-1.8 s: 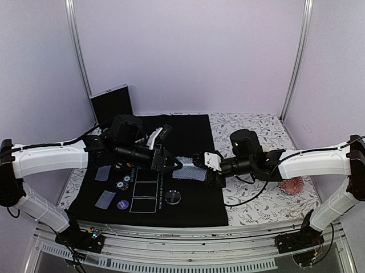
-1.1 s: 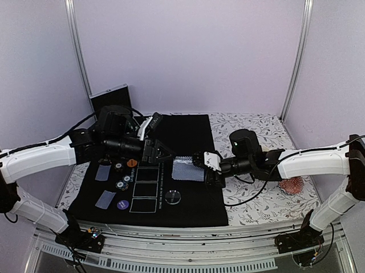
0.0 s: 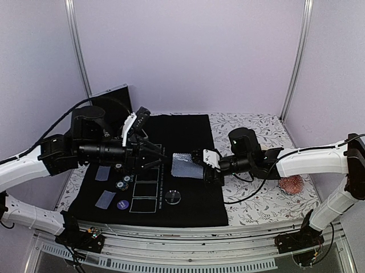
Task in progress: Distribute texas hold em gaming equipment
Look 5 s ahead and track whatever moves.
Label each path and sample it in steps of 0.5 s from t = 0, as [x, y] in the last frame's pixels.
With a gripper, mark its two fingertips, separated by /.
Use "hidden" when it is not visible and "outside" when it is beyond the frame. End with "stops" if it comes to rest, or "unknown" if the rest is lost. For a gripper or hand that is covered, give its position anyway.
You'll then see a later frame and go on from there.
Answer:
left gripper: [168, 156]/[163, 162] [181, 174]/[178, 194] [185, 168]/[183, 187] [187, 167]/[186, 182] [187, 169]/[187, 180] [187, 169]/[187, 179] [188, 169]/[188, 178] [189, 169]/[189, 175] [190, 169]/[190, 174] stops

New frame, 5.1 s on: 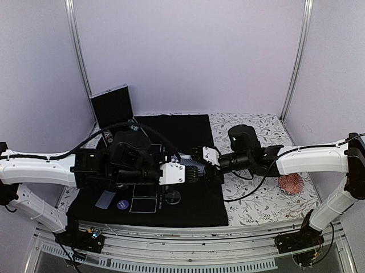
blue-backed card deck: [188, 165] [188, 165] [189, 165] [189, 165] [189, 165] [190, 164] [191, 162] [192, 161] [192, 159] stops
blue-backed playing card: [188, 165] [188, 164] [188, 164] [188, 163] [188, 163] [184, 160] [175, 148] [168, 135] hidden [103, 165] [100, 169]
blue-backed playing card: hidden hidden hidden hidden hidden [190, 163] [191, 161] [192, 160] [192, 158] stops
left gripper: [190, 168]/[190, 172] [188, 165]/[188, 171] [190, 163]/[190, 170] [191, 162]/[191, 166] [192, 162]/[192, 165] [186, 161]/[186, 164] [174, 149]/[174, 151] [155, 140]/[156, 142] [106, 162]/[107, 163] [103, 166]/[105, 167] [101, 170]/[103, 171]
right gripper: [192, 159]/[193, 169] [192, 159]/[193, 169] [192, 159]/[193, 169] [192, 159]/[193, 169] [193, 159]/[194, 169] [194, 157]/[195, 168] [196, 156]/[196, 166] [197, 154]/[197, 164] [198, 152]/[199, 162] [201, 150]/[201, 160] [201, 150]/[201, 160]

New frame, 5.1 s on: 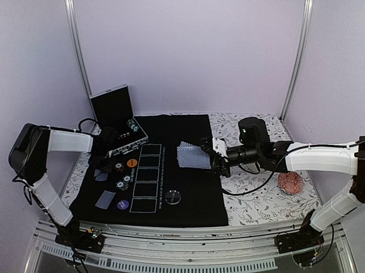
left gripper: [101, 171]/[103, 172] [101, 166]/[106, 168] [100, 161]/[109, 164] [145, 159]/[150, 175] [178, 163]/[180, 185] [187, 158]/[188, 174] [188, 148]/[190, 161] [176, 128]/[183, 148] [166, 121]/[173, 140] [171, 141]/[170, 146] [182, 148]/[181, 152]

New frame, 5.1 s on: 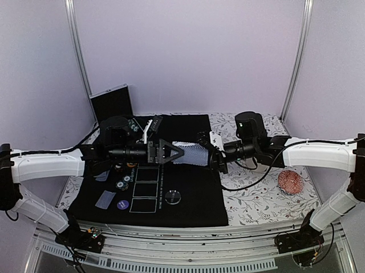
blue-backed card deck: [190, 154] [190, 154] [189, 155] [187, 156] [186, 156] [186, 160] [185, 162] stops
blue-backed playing card: [190, 154] [189, 153] [188, 154] [187, 155] [186, 156] [185, 159] [185, 161] stops
left gripper: [184, 151]/[184, 154] [186, 152]/[186, 154] [185, 151]/[184, 154] [183, 152]/[183, 154] [183, 153]/[182, 155] [184, 156]/[183, 158] [184, 158]/[183, 160] stops
right gripper: [198, 144]/[197, 159] [196, 144]/[195, 165] [194, 144]/[190, 172] [193, 144]/[190, 174] [188, 147]/[186, 174] [186, 151]/[185, 173] [185, 155]/[185, 172] [183, 158]/[184, 170] [183, 160]/[184, 169] stops

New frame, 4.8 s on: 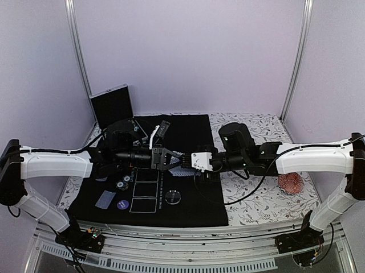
left gripper: [183, 159]/[182, 163] [183, 158]/[182, 162] [182, 156]/[181, 162] [182, 153]/[181, 160] [184, 151]/[182, 162] [182, 152]/[180, 160] [180, 151]/[179, 159] [180, 151]/[178, 158] [179, 153]/[177, 159] [174, 149]/[172, 153] [173, 150]/[173, 153]

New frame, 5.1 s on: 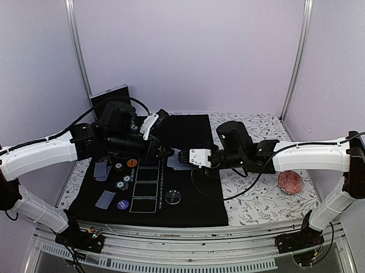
blue-backed card deck: [183, 160] [188, 158] [191, 157] [192, 159] [193, 159] [193, 159] [190, 160] [183, 160] [175, 162] [171, 167] [168, 170]
blue-backed playing card: [182, 159] [174, 154] [150, 154] [114, 173] [103, 193] [101, 196] stops
left gripper: [174, 151]/[173, 154] [165, 147]/[165, 150] [141, 150]/[141, 152] [105, 172]/[105, 174] [95, 192]/[95, 195] [94, 189]/[93, 196] [106, 171]/[103, 183] [127, 148]/[124, 160] [144, 138]/[141, 149] [154, 148]/[152, 159] [161, 155]/[159, 165]
right gripper: [181, 156]/[182, 163] [185, 155]/[186, 161] [187, 154]/[189, 160] [189, 155]/[190, 161] [191, 156]/[192, 162] [191, 155]/[192, 162] [187, 156]/[188, 163] [179, 156]/[180, 163] [171, 158]/[172, 165] [166, 163]/[167, 169] [162, 165]/[164, 172]

